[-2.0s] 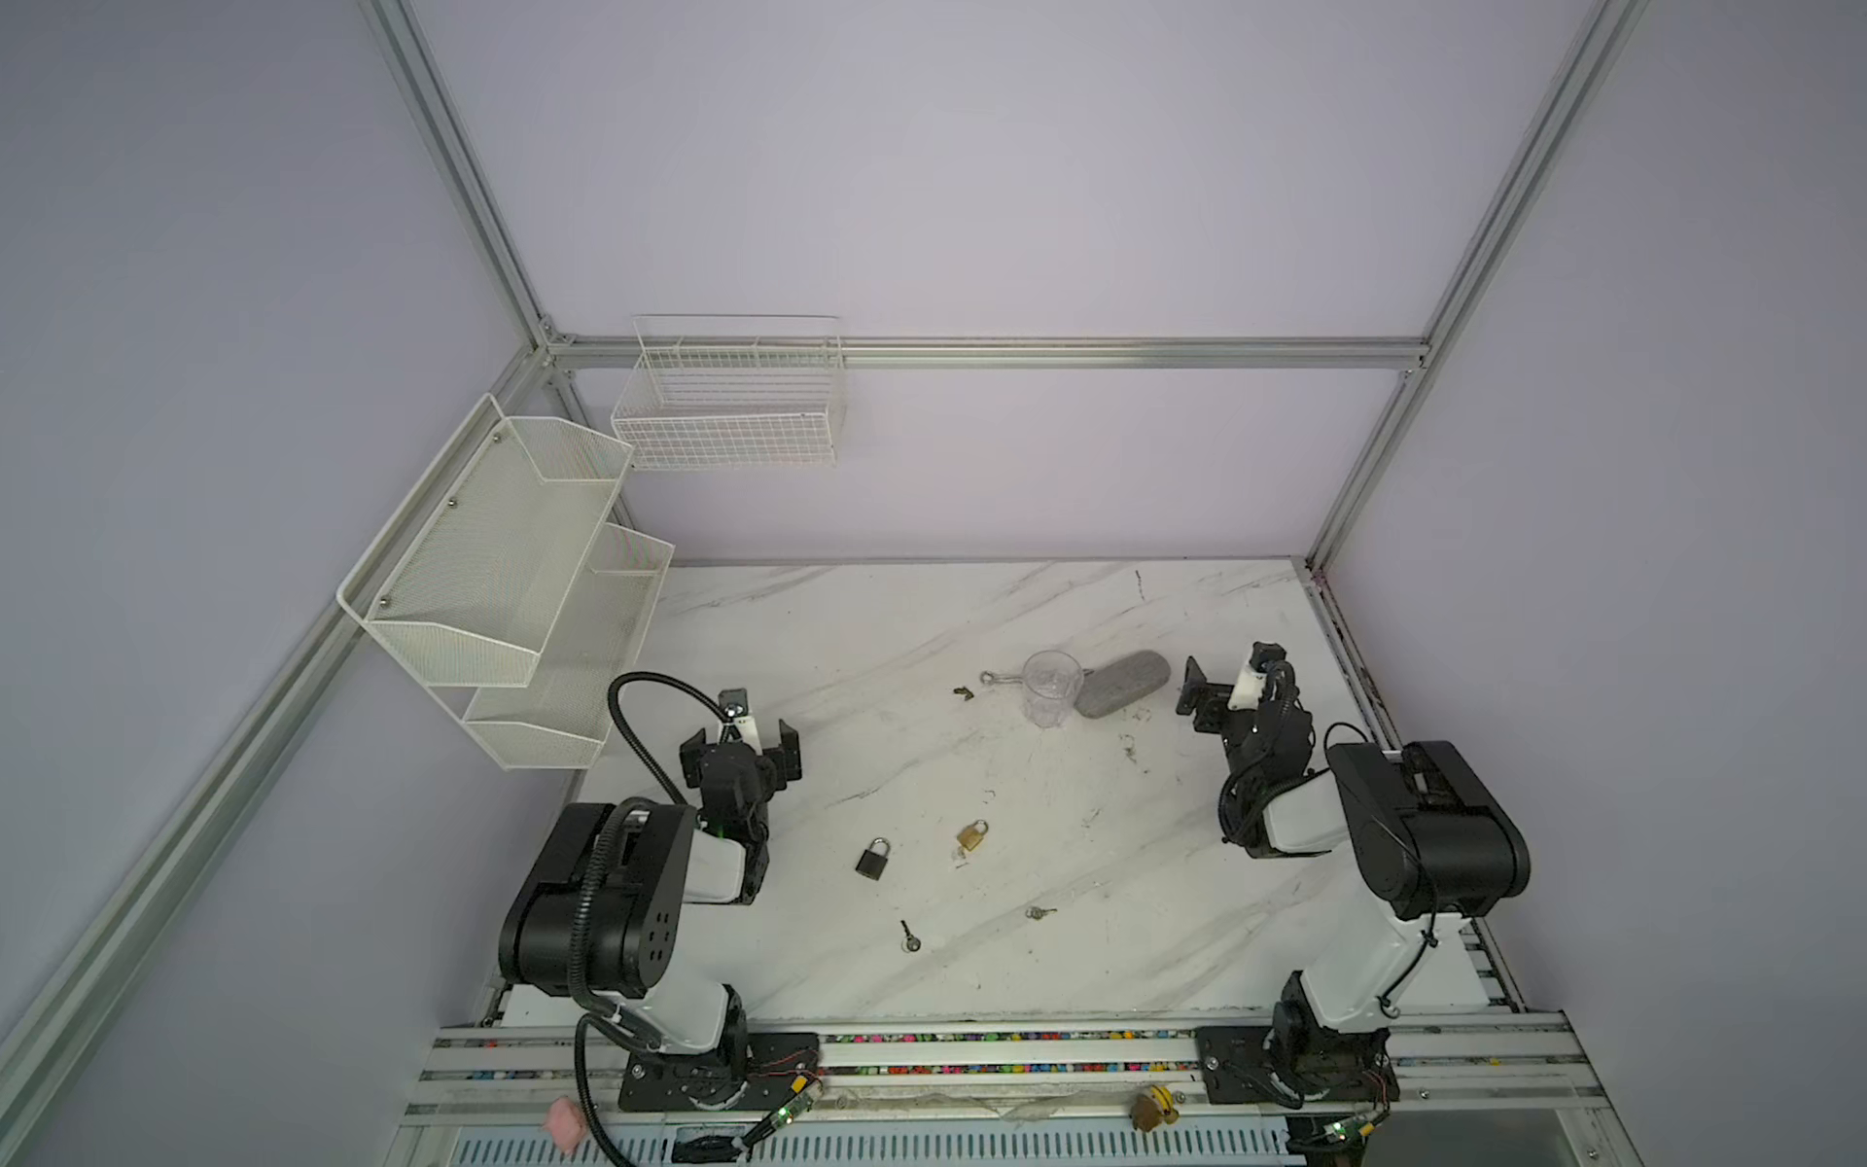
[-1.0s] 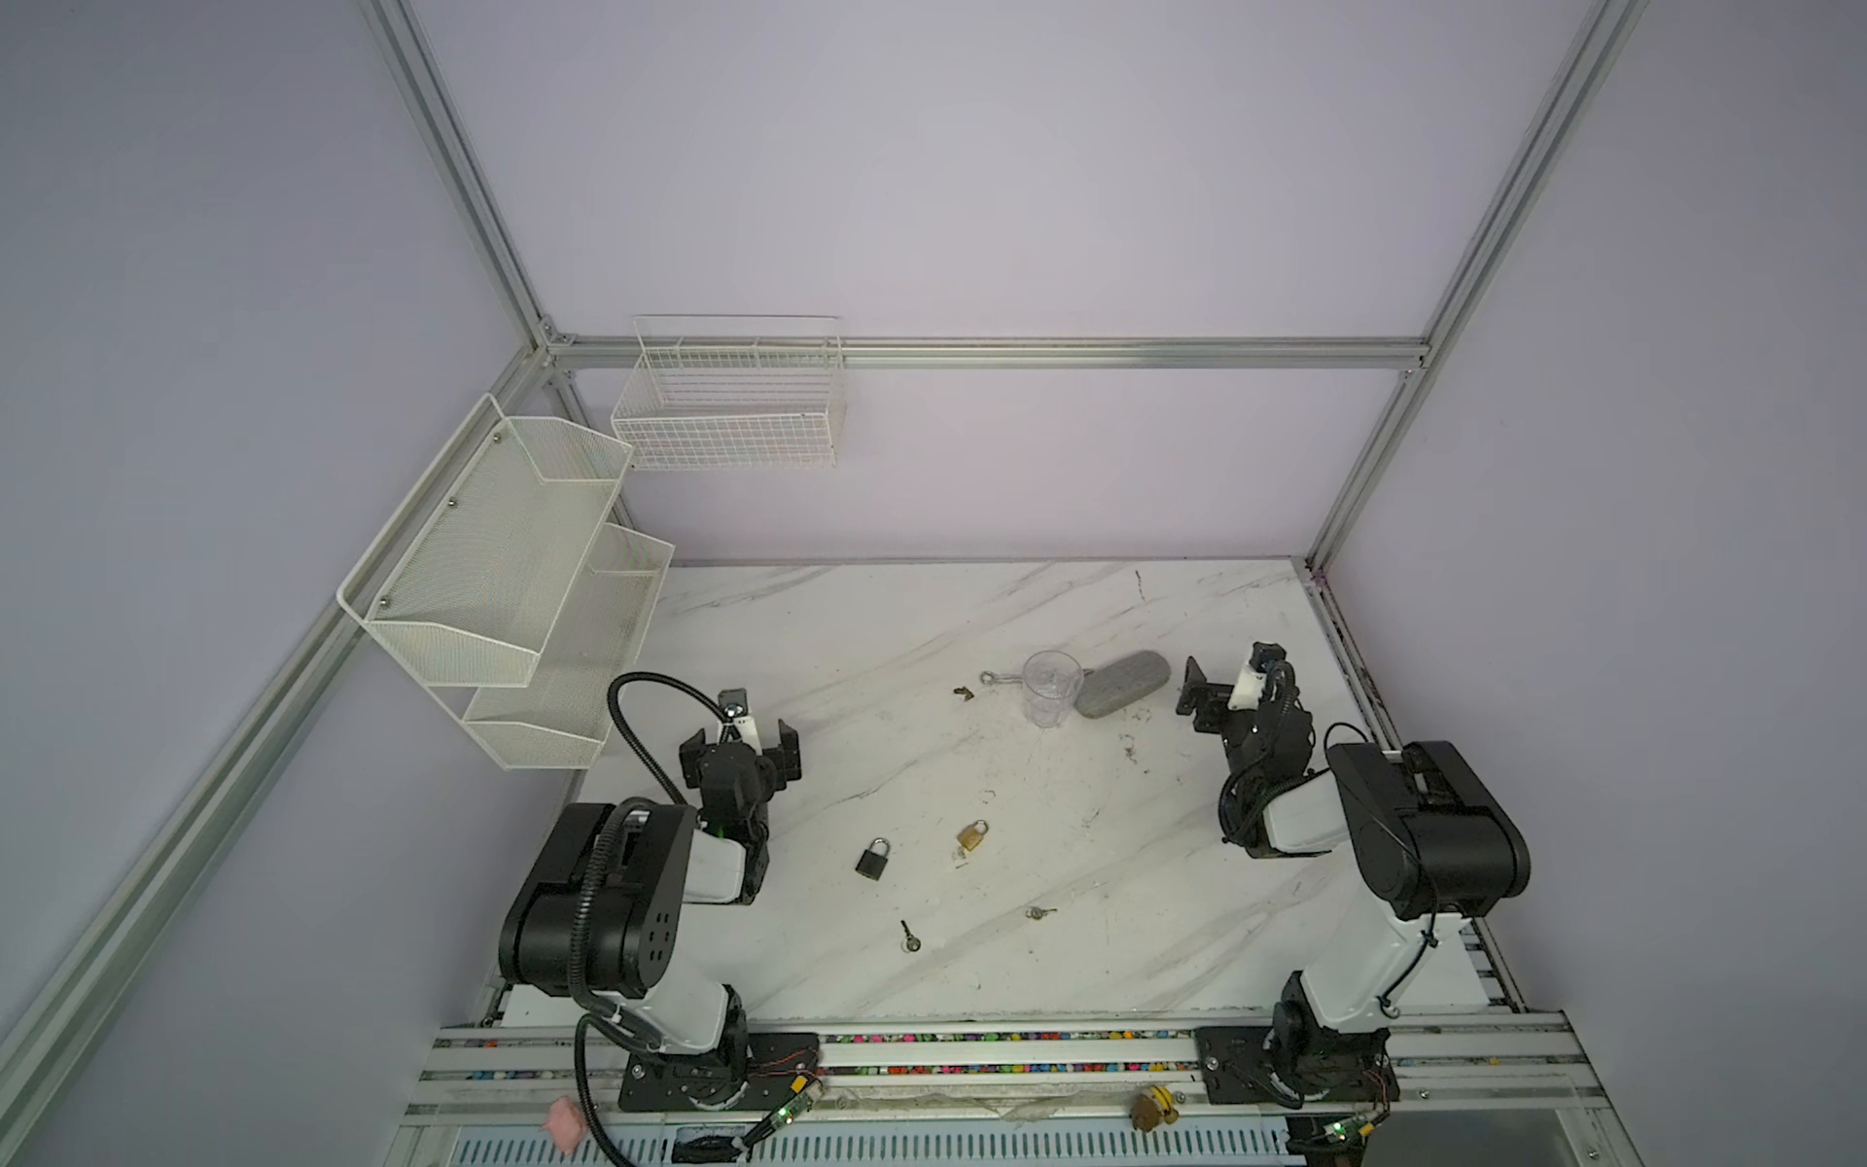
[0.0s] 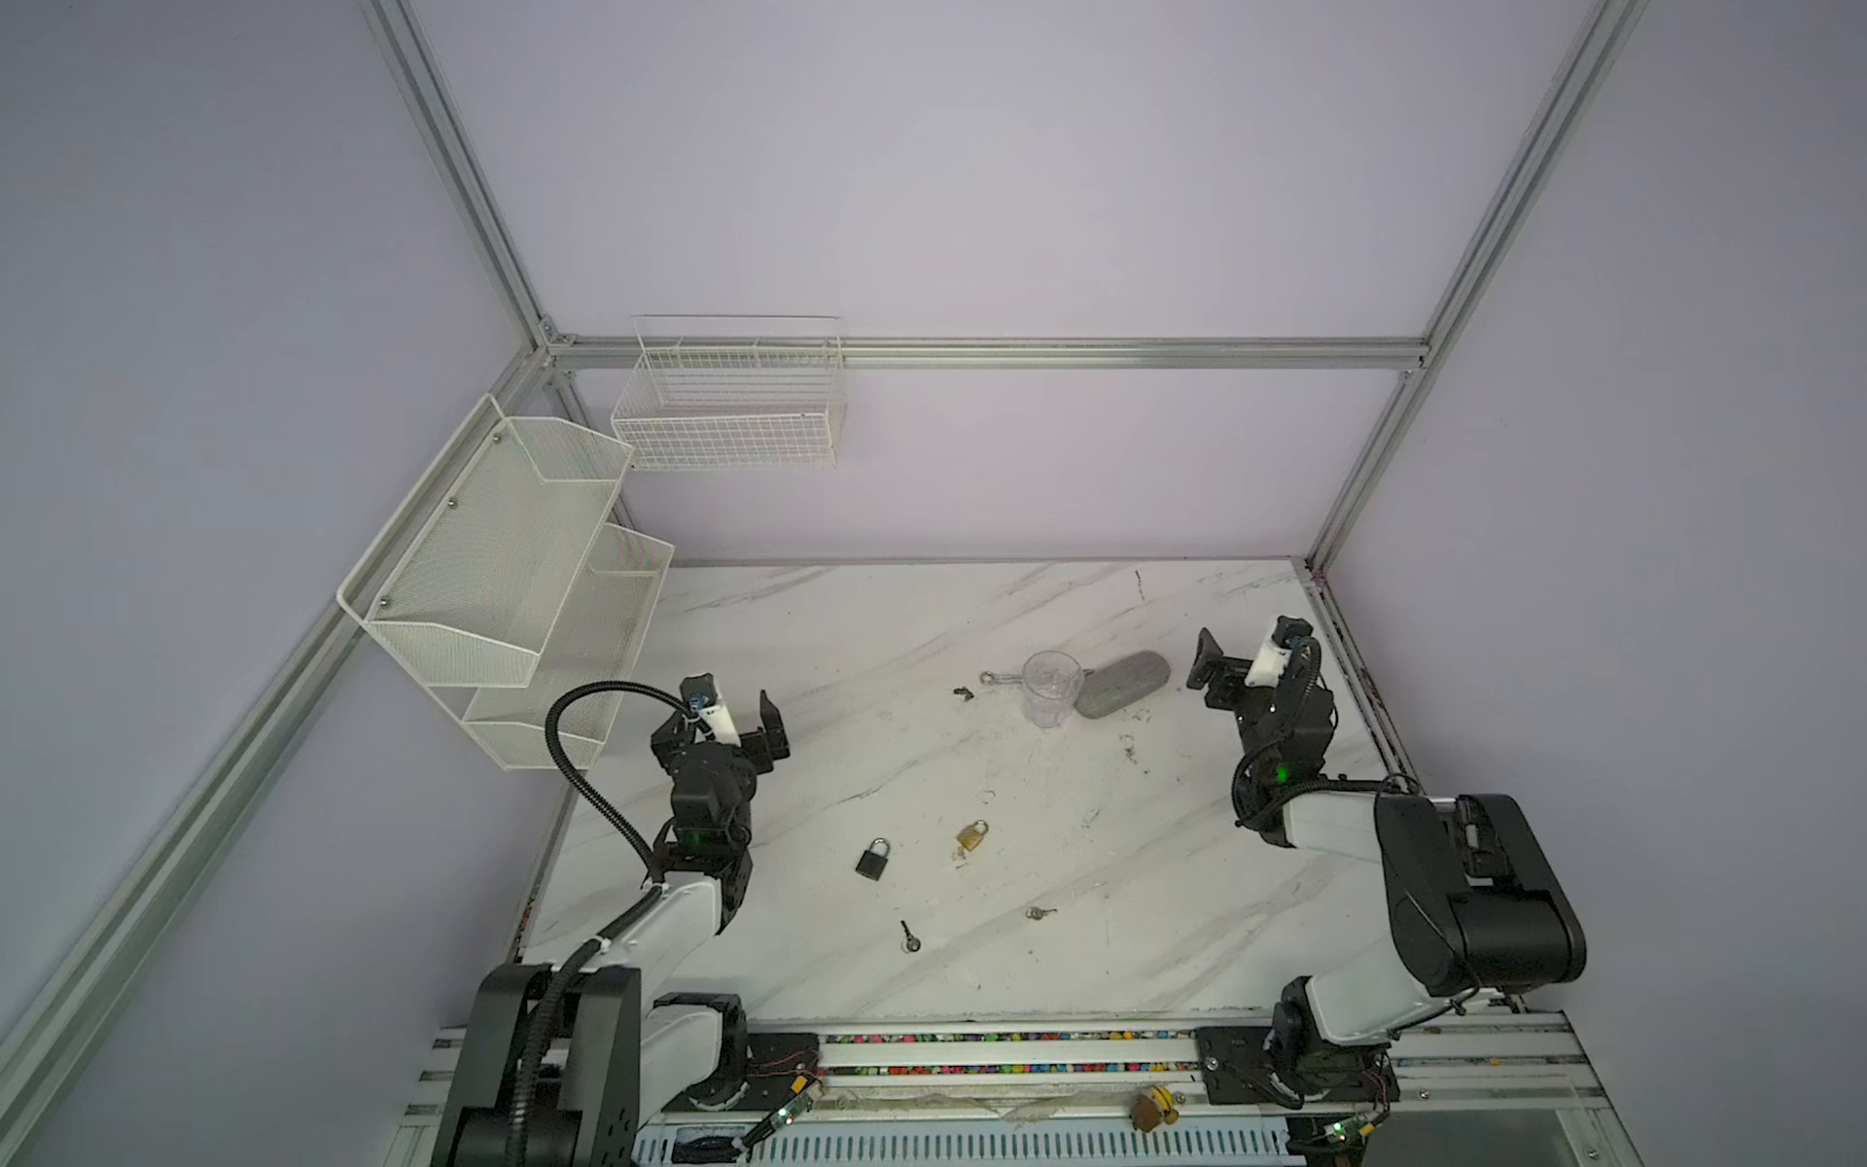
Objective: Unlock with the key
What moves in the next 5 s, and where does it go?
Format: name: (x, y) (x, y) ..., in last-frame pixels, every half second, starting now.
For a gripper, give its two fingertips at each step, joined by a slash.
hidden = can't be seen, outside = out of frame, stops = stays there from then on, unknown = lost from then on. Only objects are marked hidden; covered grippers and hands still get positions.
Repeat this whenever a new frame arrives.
robot's left gripper: (684, 710)/(762, 694) (682, 745)/(744, 702) (733, 767)/(789, 730) (818, 803)/(875, 785) (867, 842)/(930, 835) (884, 848)/(948, 841) stops
robot's right gripper: (1202, 632)/(1272, 641) (1217, 608)/(1269, 636) (1161, 648)/(1210, 676) (1072, 735)/(1128, 750) (1010, 856)/(1073, 857) (995, 920)/(1058, 917) (990, 912)/(1055, 910) (963, 901)/(1023, 892) (1006, 906)/(1041, 897) (1017, 911)/(1041, 904) (1024, 914)/(1040, 909)

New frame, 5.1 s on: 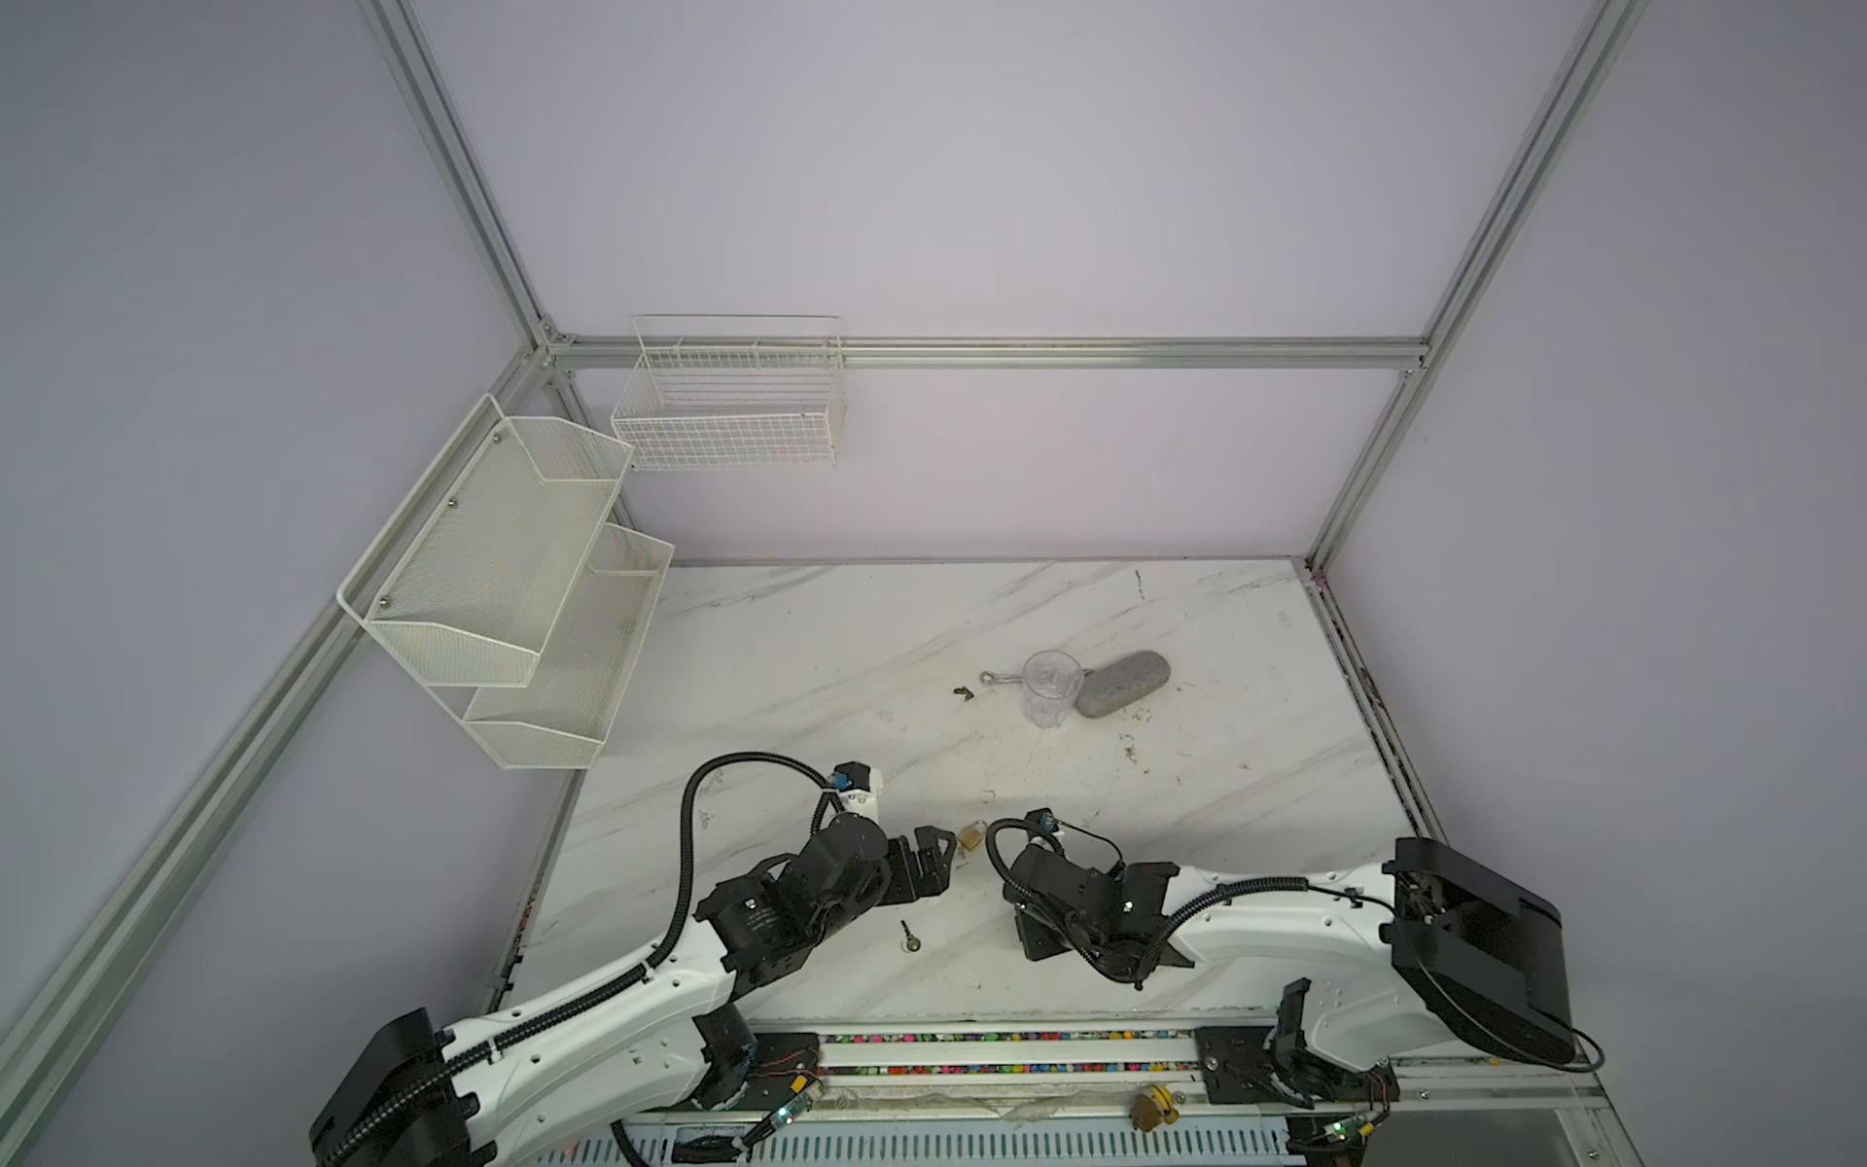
small silver key: hidden hidden (995, 837) (975, 816) (960, 811) hidden hidden hidden (989, 706) stops
robot's left gripper: (888, 849)/(954, 839) (891, 847)/(956, 836) (888, 833)/(952, 823) (898, 793)/(960, 787) (926, 779)/(965, 778) (955, 780)/(971, 779) (963, 780)/(965, 780) (961, 695)/(963, 695) (993, 673)/(995, 673) stops
robot's right gripper: (1024, 914)/(1039, 910) (1028, 912)/(1032, 911) (1005, 864)/(1008, 863) (980, 826)/(982, 824) (958, 823)/(960, 820) (956, 818)/(958, 815) (955, 819)/(962, 810) (991, 767)/(1019, 739) (1010, 717)/(1013, 708) (999, 713)/(999, 708) (995, 710)/(994, 705)

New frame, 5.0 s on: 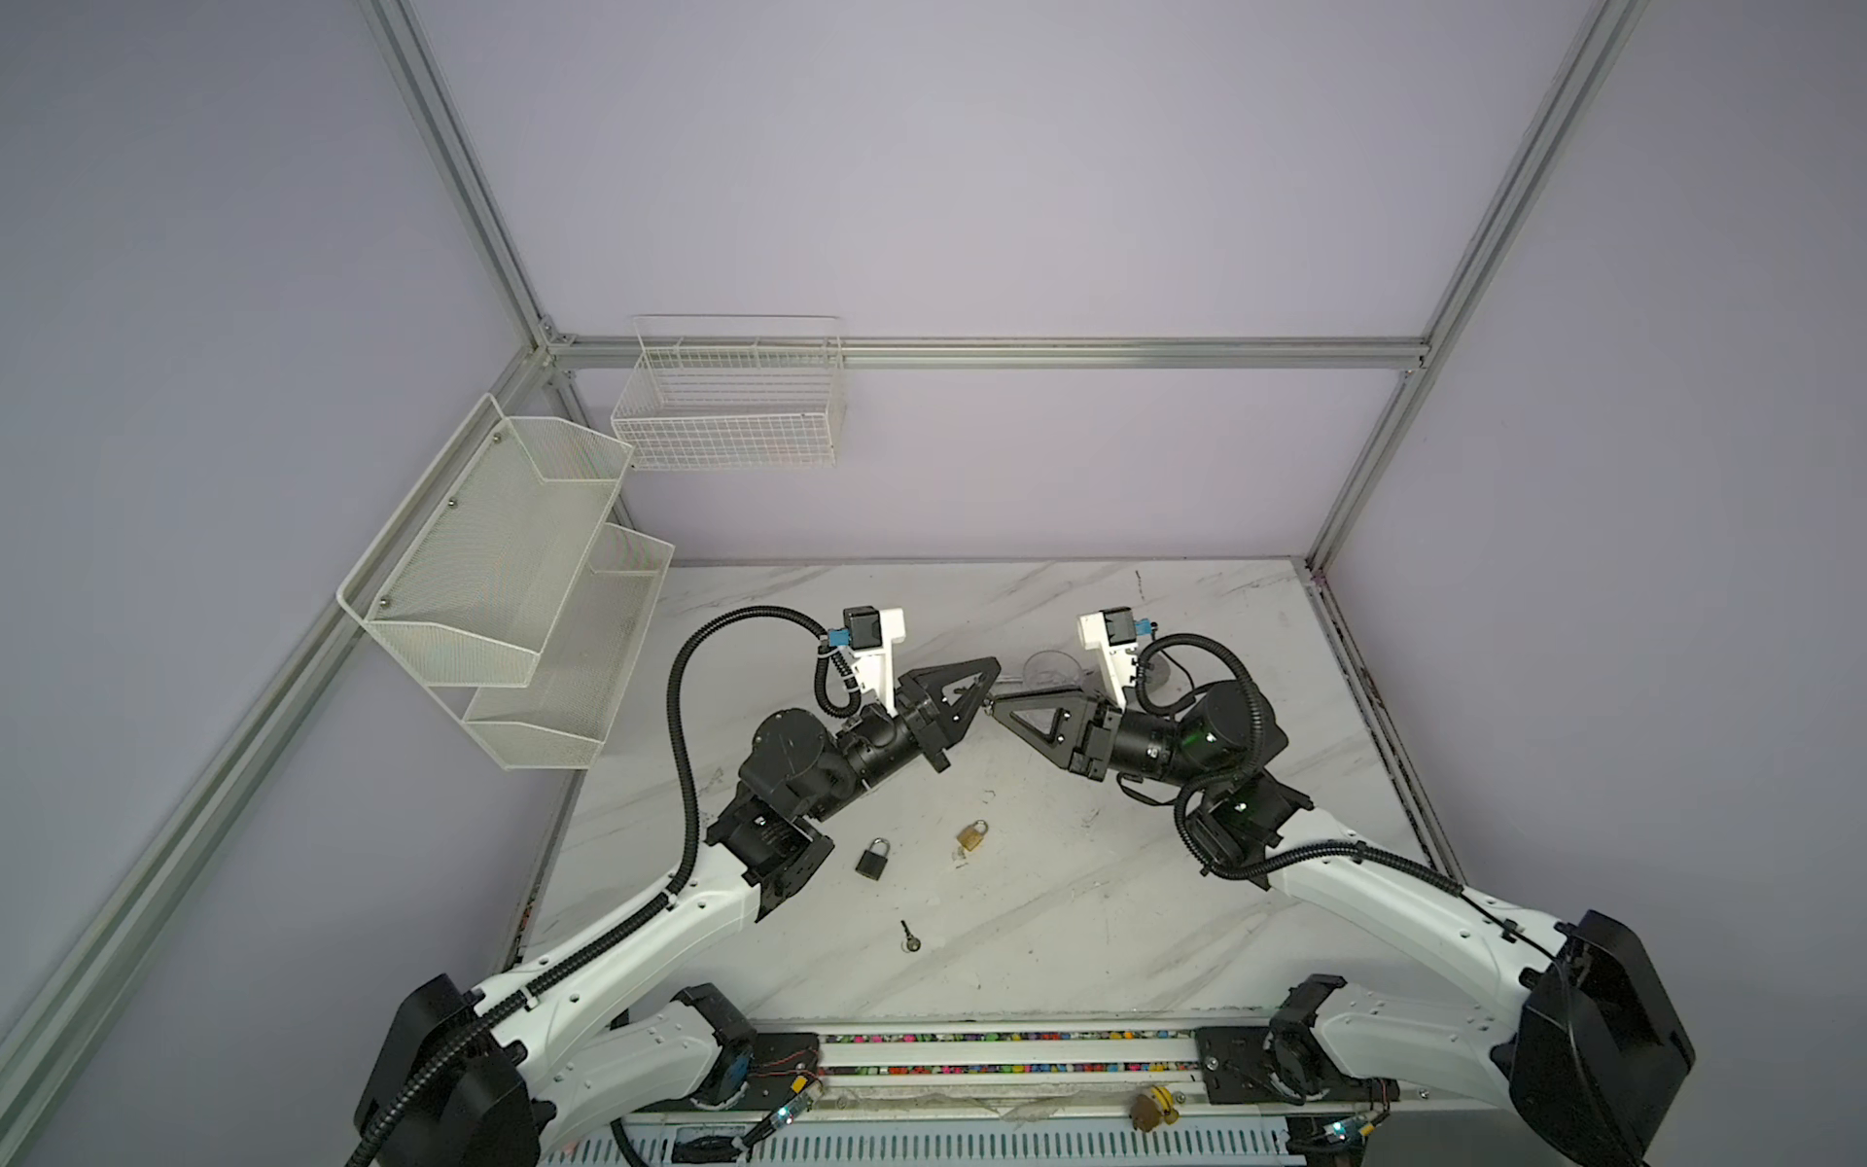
small silver key: (989, 697) (989, 697) (992, 697) (992, 695) (993, 693) (993, 691) (980, 691) (968, 691) (956, 691) (949, 691) hidden
robot's left gripper: (997, 666)/(998, 667) (996, 664)/(997, 665) (997, 665)/(998, 666) (999, 663)/(1000, 664) (998, 661)/(1000, 662) (967, 662)/(988, 673) (944, 686)/(967, 692) (924, 690)/(952, 678) (924, 696)/(946, 680) (931, 692)/(948, 678) (942, 681)/(951, 674)
robot's right gripper: (995, 710)/(994, 705) (996, 705)/(996, 700) (992, 700)/(992, 697) (987, 701)/(987, 699) (988, 701)/(988, 700) (997, 702)/(998, 701) (992, 714)/(993, 712) (966, 709)/(968, 707) (961, 713)/(963, 710) stops

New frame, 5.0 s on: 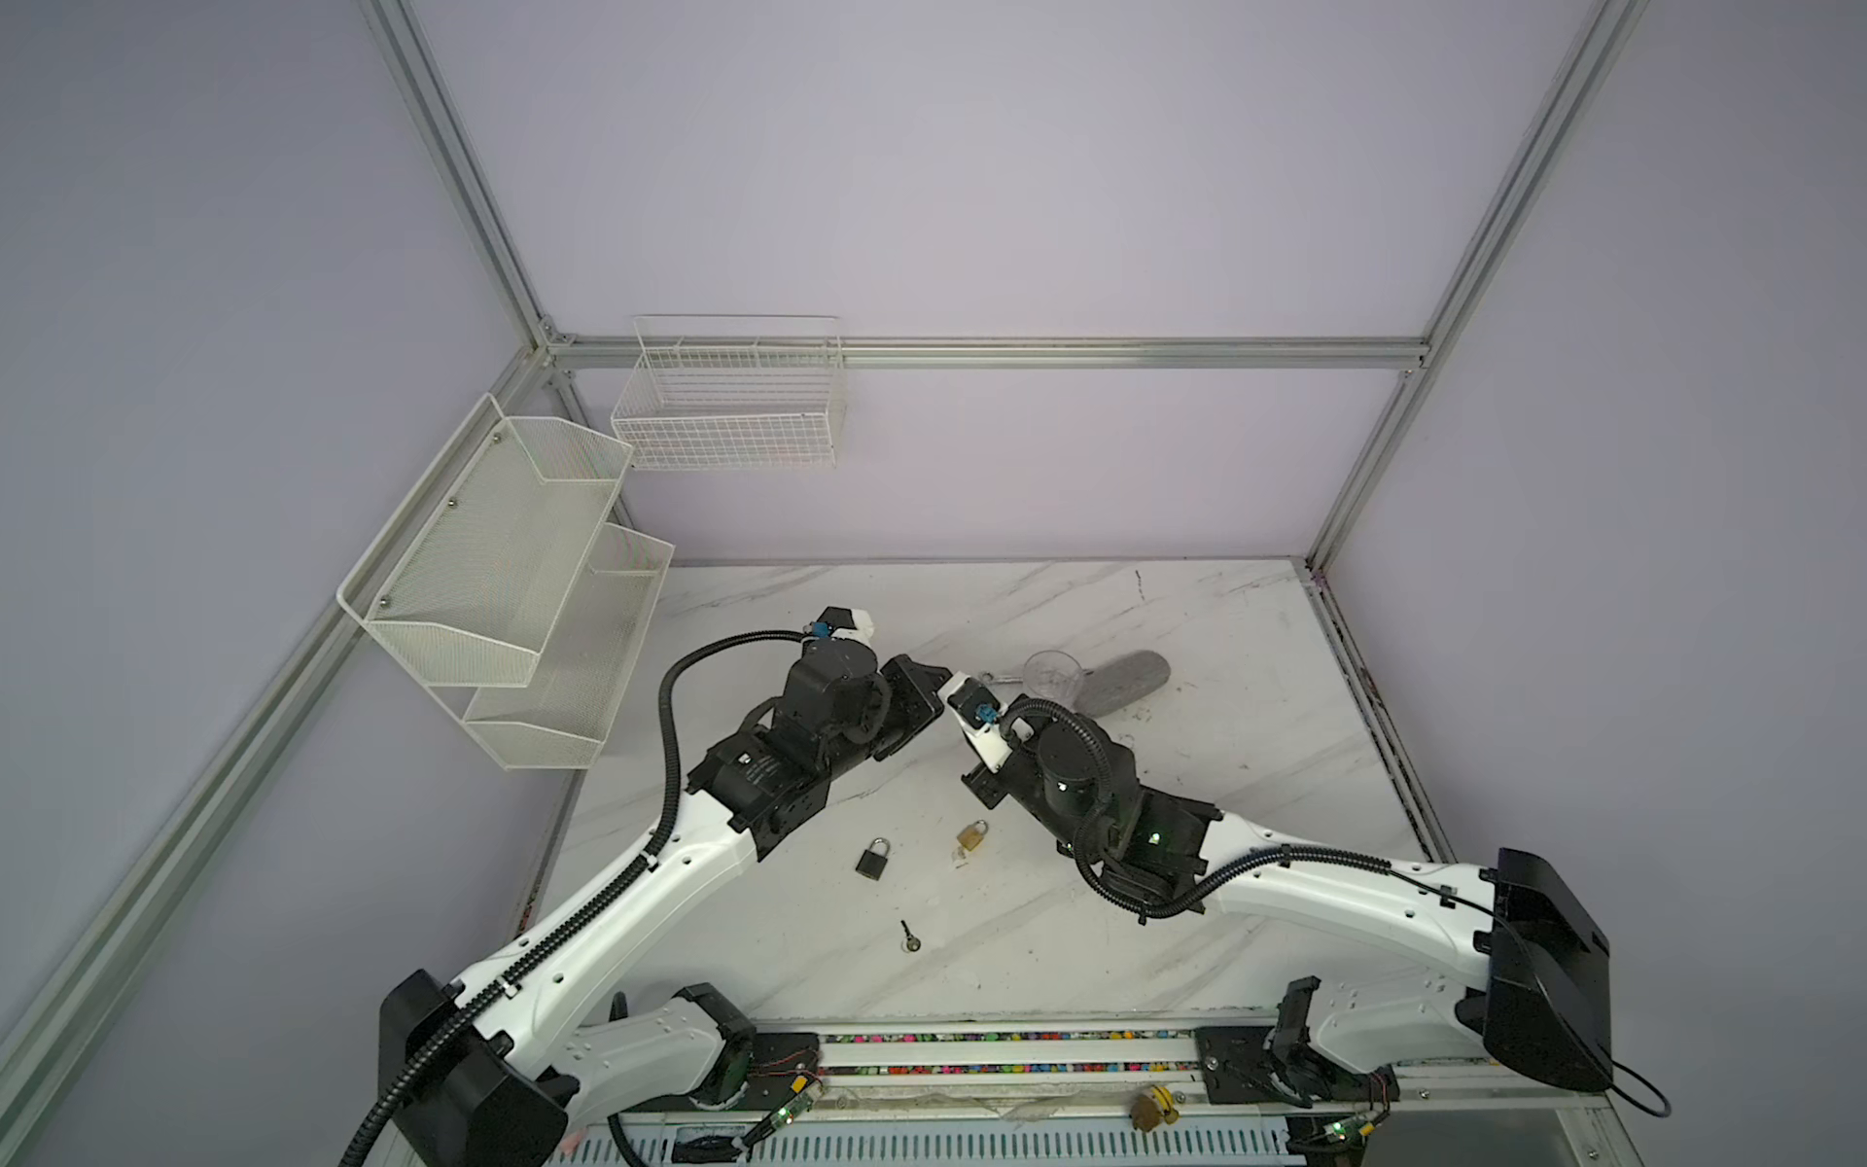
small silver key: hidden hidden hidden (980, 661) (988, 659) (993, 661) (995, 662) (998, 662) (1007, 660) (1025, 686) (1053, 750)
robot's left gripper: (943, 681)/(951, 674) (944, 678)/(946, 677) (944, 632)/(945, 631) (975, 629)/(977, 629) (989, 629)/(990, 629) (996, 633)/(997, 633) (1000, 635)/(1001, 635) (1002, 636)/(1003, 636) (998, 632)/(1009, 637) (950, 630)/(981, 635) (954, 745)/(1000, 745)
robot's right gripper: (948, 706)/(951, 703) (947, 706)/(949, 703) (931, 720)/(965, 684) (1004, 679)/(1014, 669) (996, 675)/(1001, 671) (992, 668)/(995, 666) (993, 667)/(995, 664) (994, 665)/(995, 664) (997, 662)/(997, 662) (1041, 673)/(1043, 672) (1059, 762)/(1061, 761)

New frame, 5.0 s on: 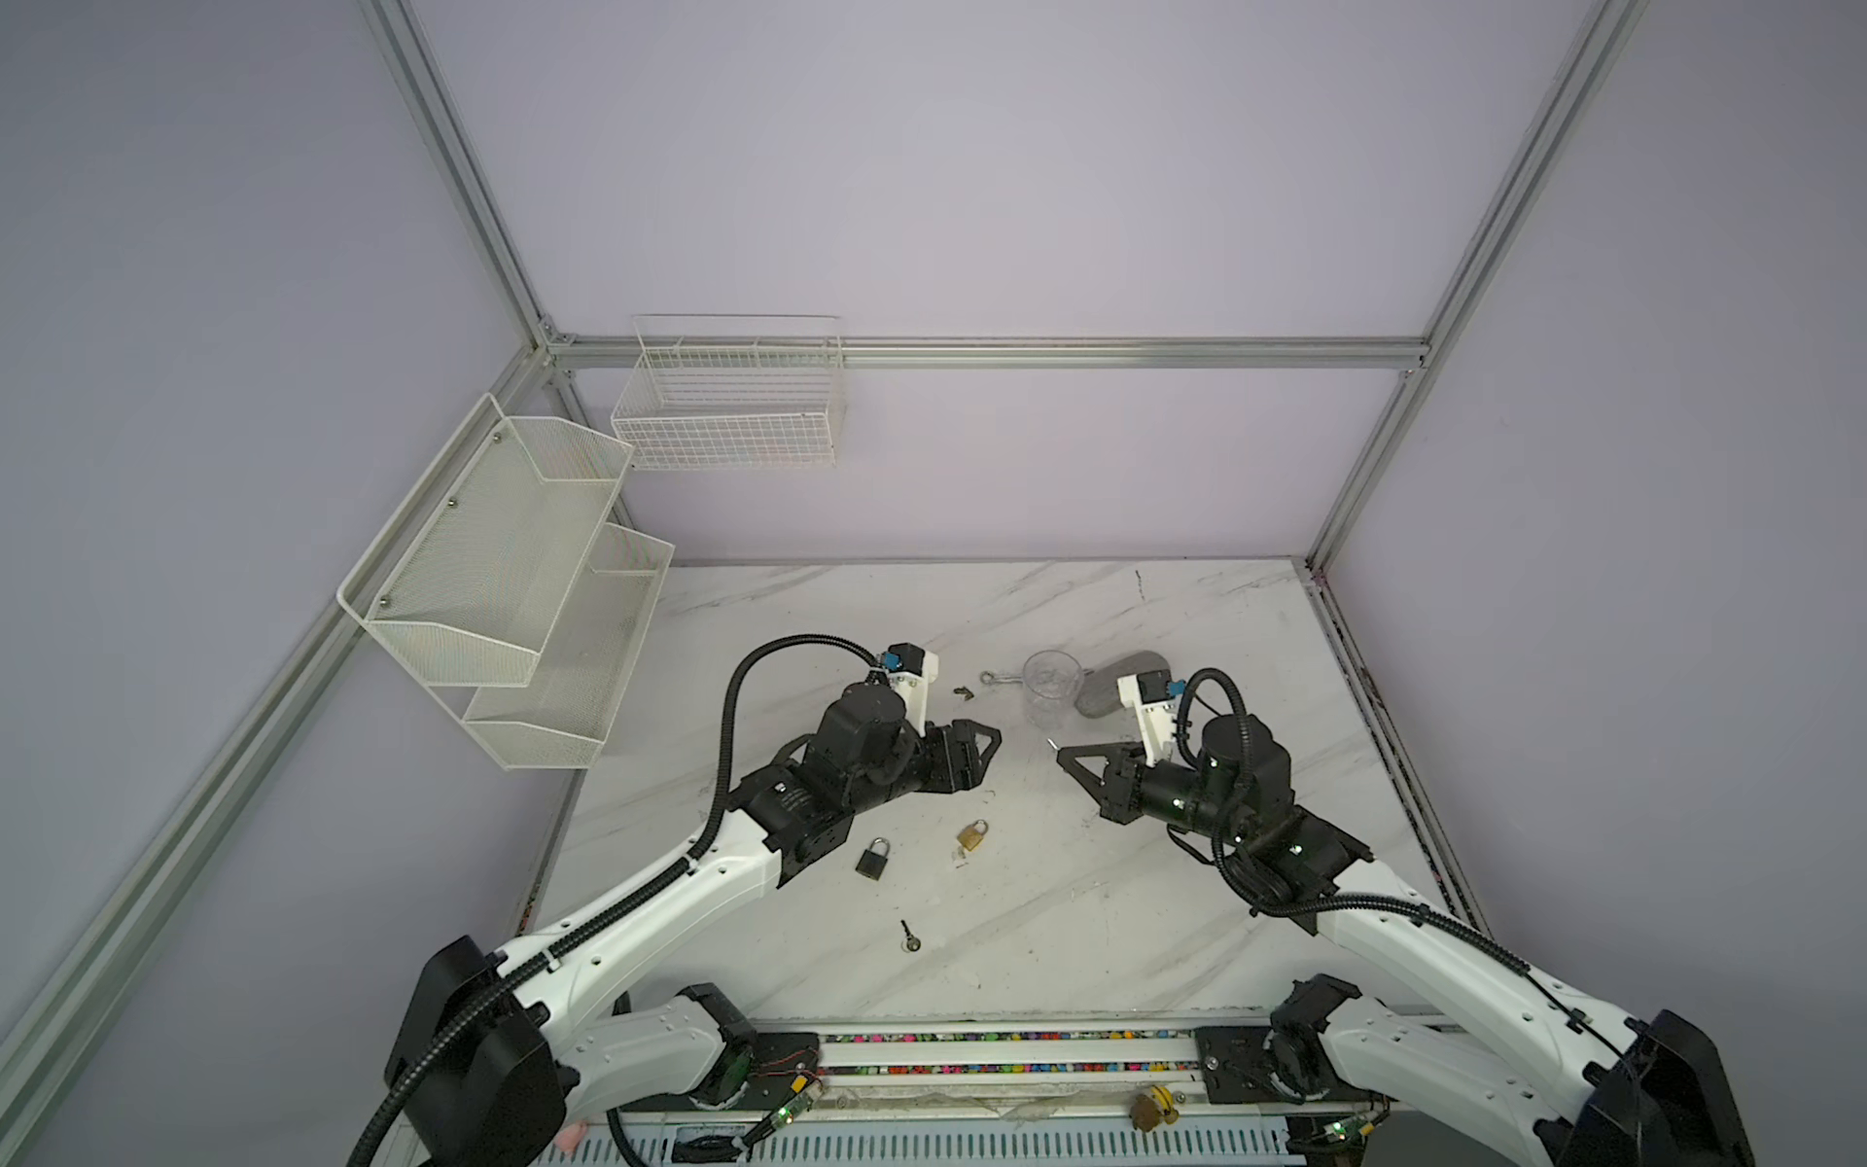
small silver key: (1053, 747) (1056, 783) (1056, 790) (1056, 788) (1059, 788) hidden hidden hidden hidden hidden hidden
robot's left gripper: (953, 737)/(999, 737) (953, 820)/(1004, 826) (958, 831)/(1011, 840) (956, 831)/(1008, 841) (961, 831)/(1010, 842) (972, 837)/(1011, 847) (977, 832)/(1014, 842) (984, 835)/(1012, 840) (984, 834)/(1006, 836) (986, 834)/(1003, 835) (986, 815)/(1002, 815)
robot's right gripper: (1058, 757)/(1061, 757) (1061, 795)/(1064, 795) (1063, 801)/(1065, 801) (1064, 798)/(1066, 798) (1065, 796)/(1067, 796) (1066, 794)/(1068, 794) (1068, 793)/(1070, 793) (1081, 797)/(1083, 797) (1081, 805)/(1083, 806) (1075, 808)/(1077, 808) (1073, 793)/(1076, 793)

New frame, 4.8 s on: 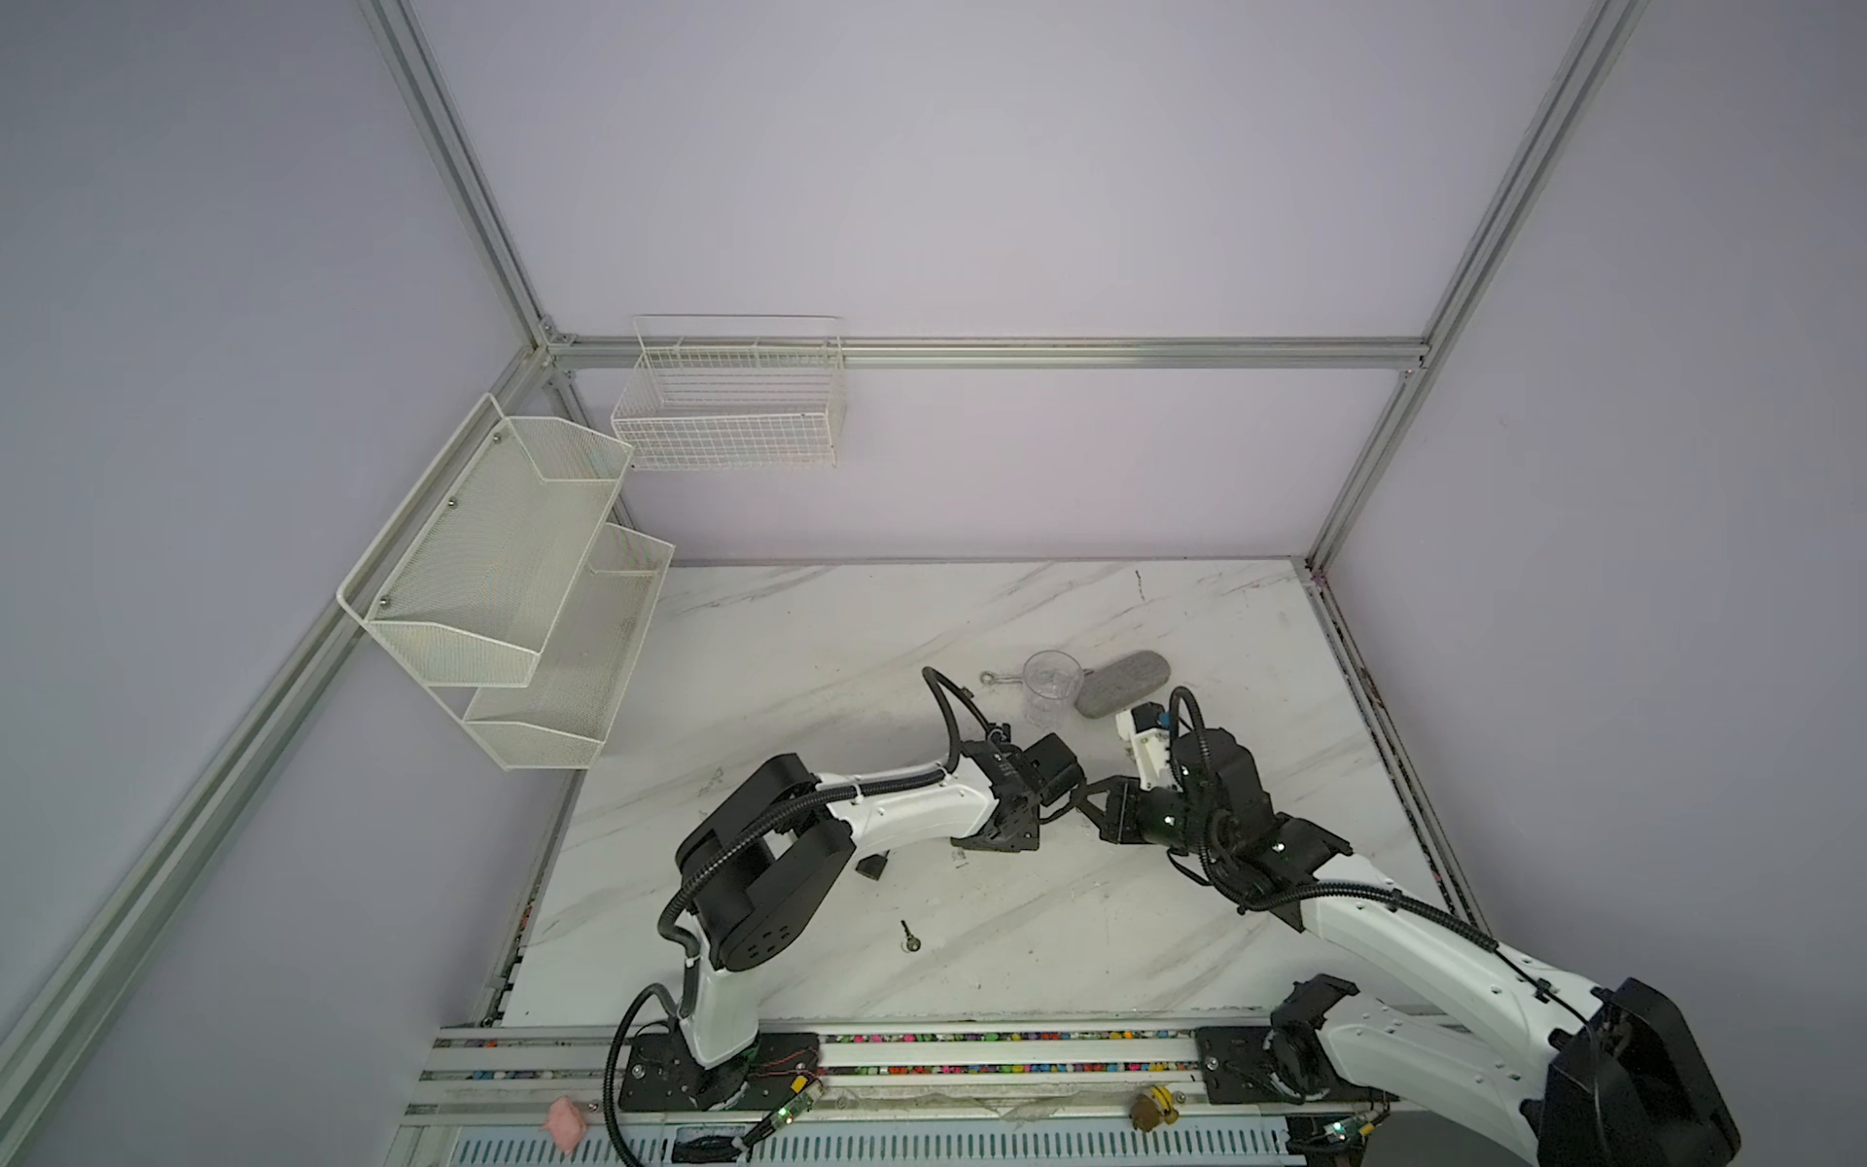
small silver key: hidden (1062, 782) (1002, 810) hidden hidden hidden hidden hidden hidden hidden hidden
robot's left gripper: (986, 828)/(1002, 829) (976, 792)/(993, 789) (957, 766)/(972, 758) stops
robot's right gripper: (1073, 796)/(1075, 796) (1067, 794)/(1070, 794) (1002, 828)/(1005, 828) (979, 795)/(981, 795) stops

